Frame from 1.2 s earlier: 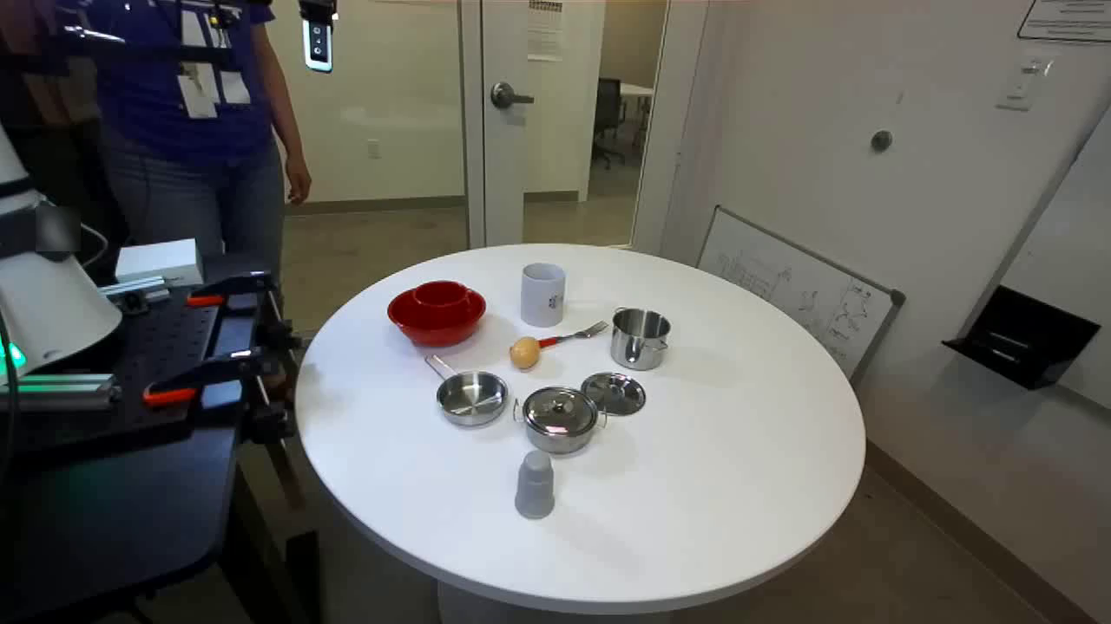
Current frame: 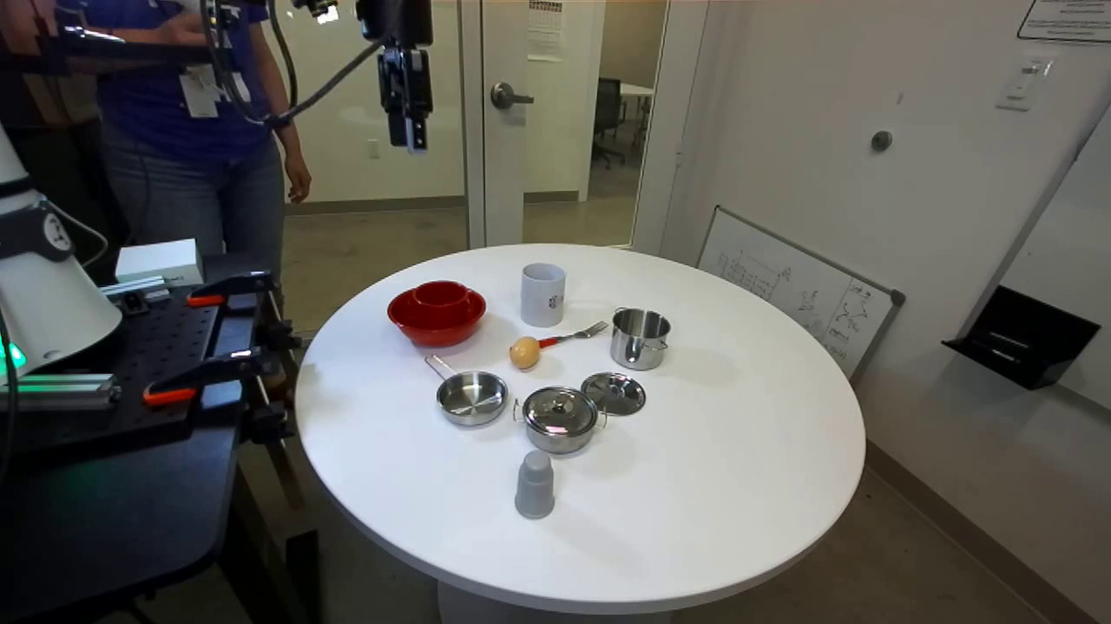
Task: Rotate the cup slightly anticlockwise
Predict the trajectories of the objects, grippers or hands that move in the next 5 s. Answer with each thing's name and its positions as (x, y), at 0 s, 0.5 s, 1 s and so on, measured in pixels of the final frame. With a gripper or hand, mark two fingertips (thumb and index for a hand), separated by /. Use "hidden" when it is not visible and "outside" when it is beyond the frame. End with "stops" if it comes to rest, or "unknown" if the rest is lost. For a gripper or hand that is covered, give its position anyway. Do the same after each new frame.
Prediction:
hand on the left: (207, 17)/(226, 31) (219, 28)/(236, 38) outside outside (212, 3)/(233, 14) (228, 5)/(249, 20) (236, 17)/(259, 33) (226, 29)/(249, 38) (211, 29)/(234, 45) (208, 16)/(229, 32) (211, 0)/(230, 12)
gripper: (421, 153)/(404, 147) (446, 204)/(423, 191) (453, 210)/(429, 197) (473, 213)/(461, 200) (523, 240)/(508, 227) (554, 268)/(539, 255) (568, 292)/(556, 276) (570, 300)/(560, 283) (562, 307)/(558, 299) (559, 303)/(558, 301) (561, 292)/(559, 290)

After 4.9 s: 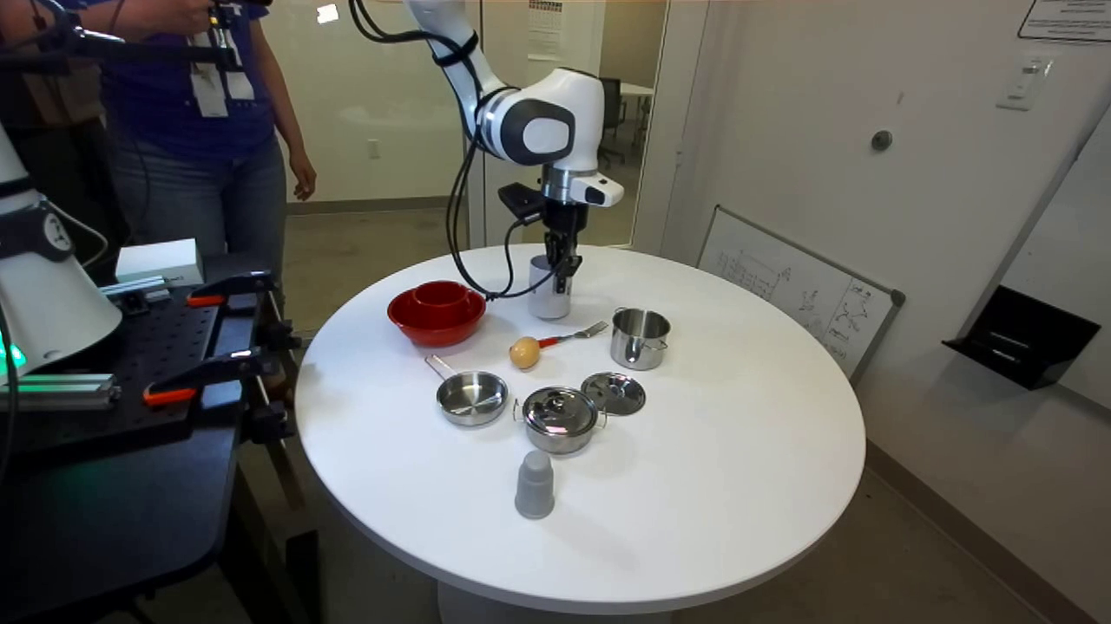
white mug: (550, 286) (538, 270) (516, 272) (519, 261) (524, 262) (541, 263) (564, 277) (562, 284) (554, 283) (543, 284) (543, 284)
hand on the left: (208, 0)/(227, 12) (226, 0)/(247, 11) (240, 3)/(262, 14) (243, 5)/(265, 20) (262, 5)/(281, 19) (291, 17)/(301, 34) (306, 36)/(314, 54) (256, 20)/(270, 36) (220, 7)/(241, 21) (219, 2)/(240, 14) (205, 0)/(227, 9)
gripper: (560, 295)/(558, 293) (556, 279)/(553, 277) (541, 278)/(537, 277) (548, 264)/(543, 263) (554, 266)/(549, 265) (568, 263)/(564, 263) (590, 277)/(585, 276) (592, 289)/(588, 288) (578, 287)/(574, 286) (567, 288)/(557, 285) (579, 278)/(548, 268)

